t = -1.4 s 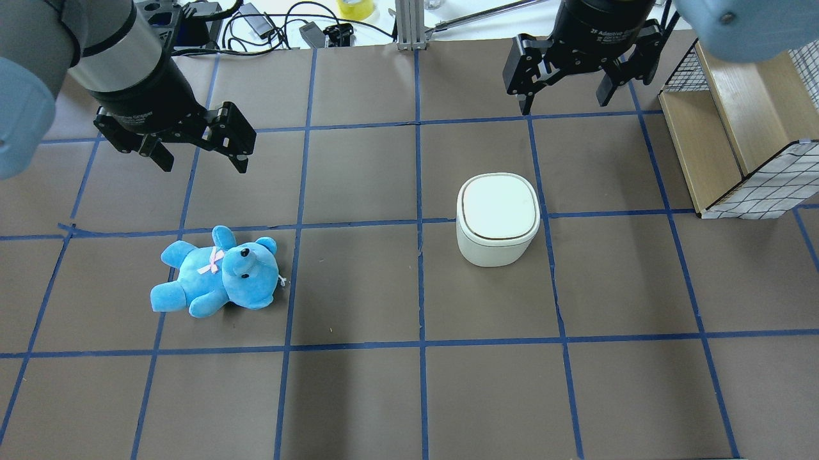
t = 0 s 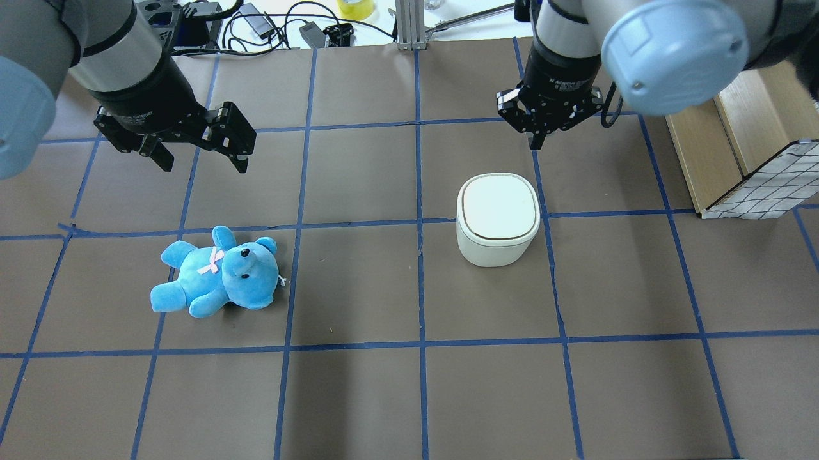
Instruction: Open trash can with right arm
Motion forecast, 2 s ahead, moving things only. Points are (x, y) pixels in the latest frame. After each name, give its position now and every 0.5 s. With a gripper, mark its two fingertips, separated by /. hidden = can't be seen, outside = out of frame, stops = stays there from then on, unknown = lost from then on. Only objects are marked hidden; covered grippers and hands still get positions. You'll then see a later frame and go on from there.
robot's right gripper: (535, 146)/(536, 146) (521, 189)/(521, 189) (519, 199)/(519, 199) (519, 205)/(519, 205) (516, 163)/(546, 163)

